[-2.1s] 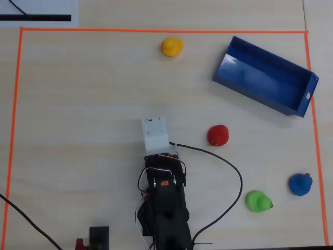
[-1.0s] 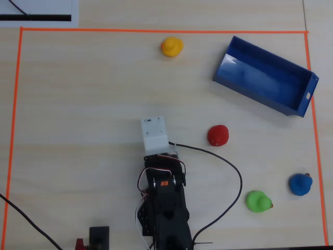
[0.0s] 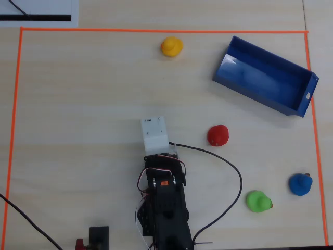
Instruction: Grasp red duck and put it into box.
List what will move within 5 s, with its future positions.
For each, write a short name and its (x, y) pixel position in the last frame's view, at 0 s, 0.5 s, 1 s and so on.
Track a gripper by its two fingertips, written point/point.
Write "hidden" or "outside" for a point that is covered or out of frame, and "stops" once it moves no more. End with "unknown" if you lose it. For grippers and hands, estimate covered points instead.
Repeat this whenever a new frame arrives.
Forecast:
gripper: (160, 156)/(160, 156) (160, 156)/(160, 156) (165, 139)/(165, 139) (187, 109)/(187, 109) (235, 130)/(228, 128) (232, 152)/(215, 145) (223, 135)/(211, 122) (226, 144)/(212, 130) (224, 149)/(209, 135) (224, 150)/(211, 138) (224, 146)/(210, 135)

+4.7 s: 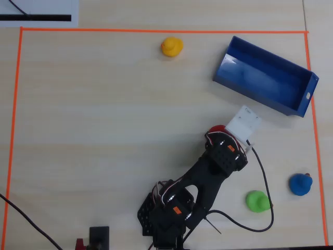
red duck: (218, 135) (219, 135) (223, 137) (240, 113) (248, 79) (253, 69) (254, 65) (251, 65) stops
gripper: (224, 149)/(211, 137) (225, 144)/(211, 133) (225, 144)/(222, 142) (243, 120)/(240, 118) (250, 86)/(247, 83) (256, 71)/(254, 68) (258, 68)/(252, 61) (269, 65)/(267, 61) (204, 102)/(204, 102) (167, 146)/(167, 146) (160, 154)/(160, 154)

